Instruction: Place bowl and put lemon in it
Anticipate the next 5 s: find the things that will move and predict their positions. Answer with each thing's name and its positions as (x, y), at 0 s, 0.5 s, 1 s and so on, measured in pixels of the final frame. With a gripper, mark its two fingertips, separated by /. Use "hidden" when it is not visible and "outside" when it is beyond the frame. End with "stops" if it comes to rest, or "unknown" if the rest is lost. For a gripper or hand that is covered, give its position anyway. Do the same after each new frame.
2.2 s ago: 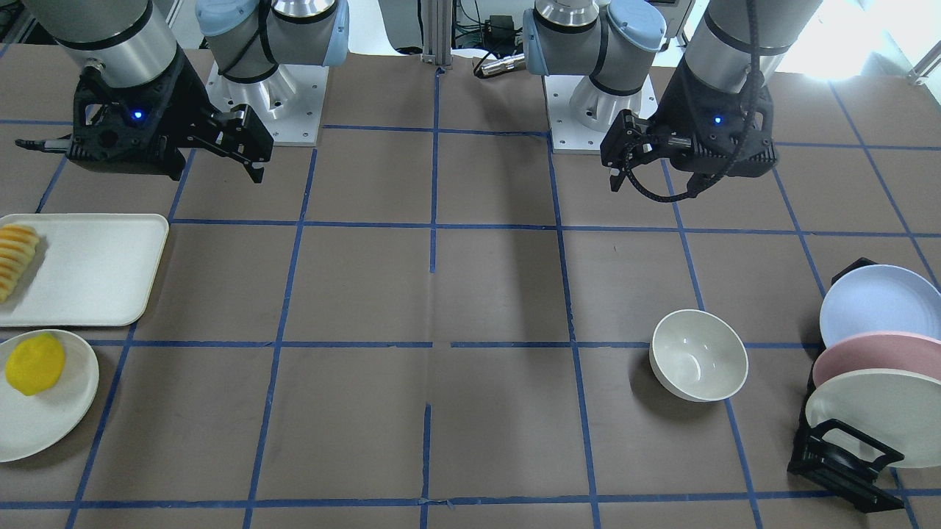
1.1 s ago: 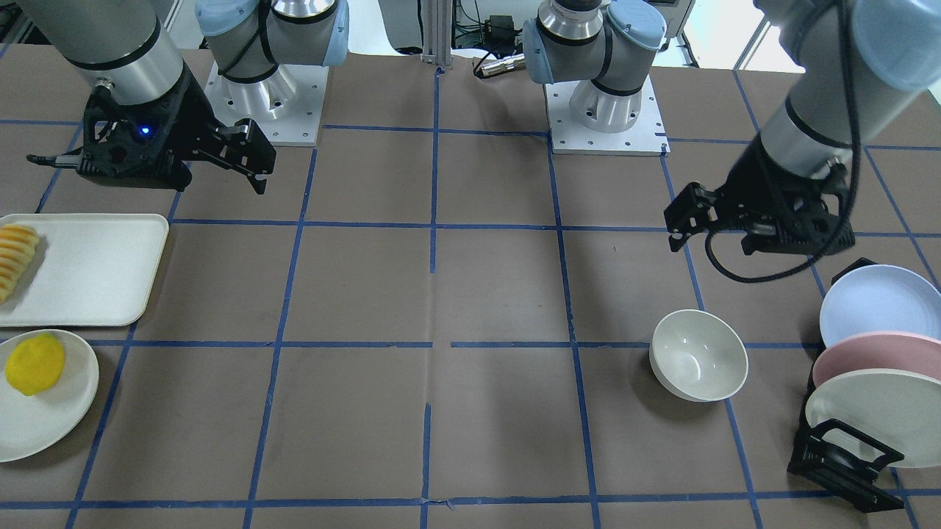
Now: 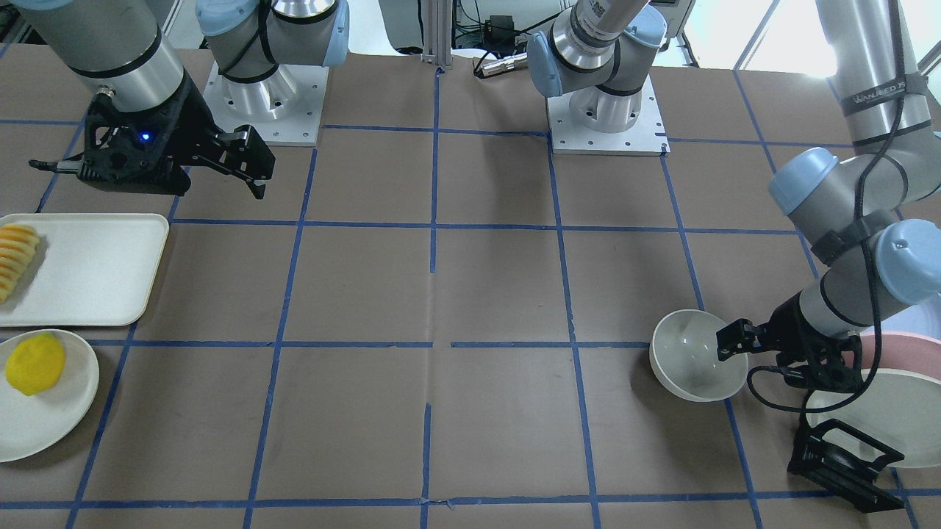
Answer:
white bowl: (698, 356) (698, 356) (699, 356) (700, 356) (701, 356) (699, 357) (659, 354) (611, 350) (562, 346) (505, 333) (457, 322)
robot's left gripper: (775, 360)/(721, 354) (766, 365)/(714, 359) (763, 366)/(711, 360) (749, 367)/(717, 363) (732, 365)/(732, 365) (739, 365)/(739, 365) (730, 358)/(730, 358) (688, 354)/(688, 354) (608, 348)/(608, 348) (532, 332)/(532, 332) (490, 327)/(490, 327)
robot's right gripper: (259, 193)/(187, 190) (234, 201)/(164, 196) (188, 212)/(120, 203) (159, 218)/(90, 209) (73, 243)/(5, 238) (37, 308)/outside (47, 351)/outside (50, 364)/outside (61, 369)/outside (59, 370)/(8, 368) (39, 360)/outside

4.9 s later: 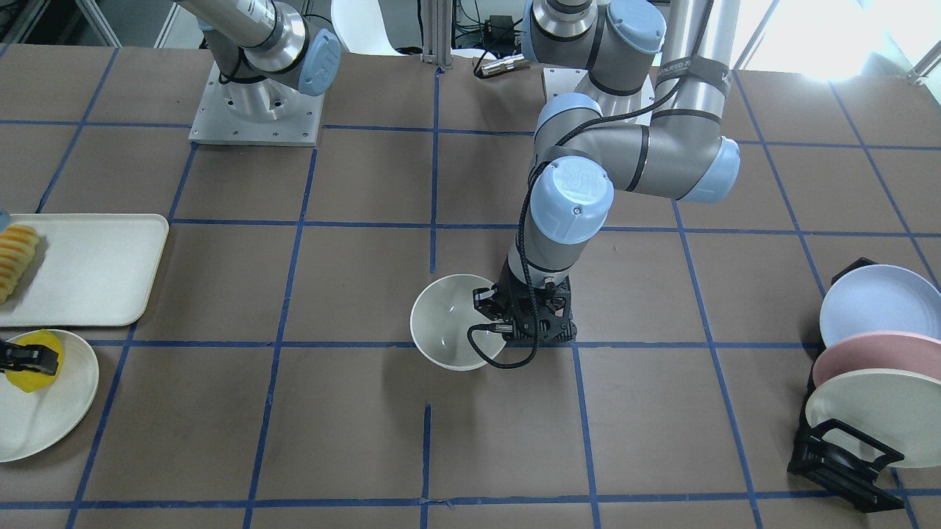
white bowl: (459, 322) (450, 325) (442, 329) (434, 332) stops
yellow lemon: (34, 361) (74, 341) (115, 320) (156, 300) (292, 300) (383, 317) (425, 330) (426, 335) (427, 339) stops
robot's left gripper: (495, 326)/(495, 326) (475, 332)/(475, 332) (491, 335)/(468, 335) (589, 315)/(529, 311) (667, 272)/(601, 268) (687, 261)/(622, 256) (692, 260)/(627, 257) (694, 259)/(628, 258) (698, 255)/(631, 254) stops
robot's right gripper: (42, 362)/(2, 360) (35, 345)/outside (77, 327)/(33, 321) (178, 311)/(135, 302) (313, 310)/(273, 299) (402, 321)/(363, 314) (449, 334)/(412, 330) (449, 342)/(413, 338) (444, 346)/(409, 342) (449, 346)/(403, 341) (428, 341)/(368, 332)

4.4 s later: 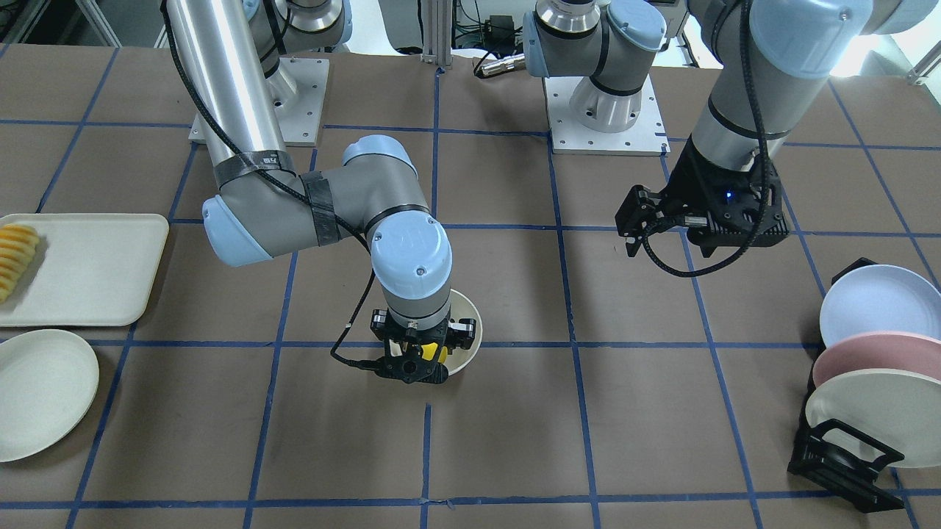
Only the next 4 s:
robot's left gripper: (699, 252)/(632, 252) (700, 250)/(632, 250) (700, 249)/(632, 249) (699, 249)/(631, 248) (699, 249)/(631, 248) (699, 248)/(631, 247) (697, 251)/(630, 250) (688, 233)/(620, 233) (684, 225)/(615, 224)
robot's right gripper: (445, 346)/(406, 342) (447, 345)/(389, 338) (324, 303)/(257, 291) (225, 214)/(151, 204) (246, 175)/(177, 165) (253, 173)/(184, 162) (249, 165)/(179, 154) stops

